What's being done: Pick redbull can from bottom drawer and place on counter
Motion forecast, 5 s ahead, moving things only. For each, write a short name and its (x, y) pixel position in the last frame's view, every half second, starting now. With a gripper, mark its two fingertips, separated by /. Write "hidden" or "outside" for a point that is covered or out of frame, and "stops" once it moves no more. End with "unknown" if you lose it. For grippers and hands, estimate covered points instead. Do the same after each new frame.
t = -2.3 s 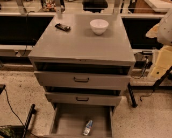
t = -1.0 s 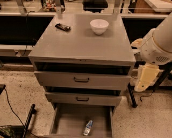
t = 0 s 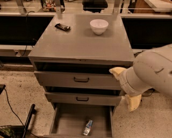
robot gripper with yellow fingers: (109, 71)/(131, 111) (101, 80)/(125, 113) (93, 89)/(119, 115) (88, 95)/(115, 117) (85, 96)/(112, 116) (78, 101)/(103, 115) (75, 106)/(99, 117) (73, 109)/(96, 119) (72, 109)/(94, 118) (73, 113)/(93, 122) (77, 119)/(96, 129)

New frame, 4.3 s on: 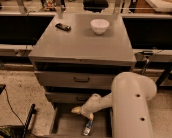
silver and blue Red Bull can: (88, 127) (88, 127) (88, 127) (88, 127) (88, 127) (88, 127) (87, 127) (87, 127) (85, 127) stops
robot gripper with yellow fingers: (71, 111)/(92, 120) (76, 117)/(95, 127) (76, 120)/(95, 130) (76, 122)/(95, 131) (78, 124)/(95, 132) (82, 126)/(92, 131) (83, 127)/(91, 130) (82, 126)/(90, 130) (81, 126)/(88, 129) (80, 125)/(86, 128) (81, 124)/(86, 127)

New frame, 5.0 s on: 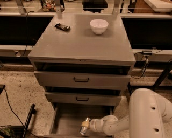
silver and blue Red Bull can: (85, 126) (88, 120) (89, 118) (88, 117) (85, 117) (83, 118) (82, 114) (81, 100) (82, 74) (84, 70) (88, 59)
robot gripper with yellow fingers: (81, 124)/(86, 127) (85, 119)/(88, 122) (86, 117)/(89, 120) (85, 116)/(87, 119) (82, 118)/(85, 118) (80, 120)/(83, 118) (78, 116)/(81, 113) (76, 103)/(79, 100) (76, 76)/(79, 75) (77, 72)/(81, 71) (82, 61)/(85, 60)

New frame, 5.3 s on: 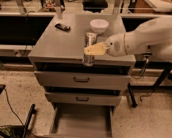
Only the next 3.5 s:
silver and blue Red Bull can: (90, 49) (92, 40) (94, 35) (96, 37) (97, 42) (98, 44) (99, 42) (101, 38)
robot gripper with yellow fingers: (84, 51)/(87, 50) (87, 40)/(89, 42) (89, 34)/(92, 37) (92, 35)/(96, 40) (93, 39)/(98, 45) (94, 42)/(99, 48) (95, 40)/(99, 46) (97, 36)/(102, 42)

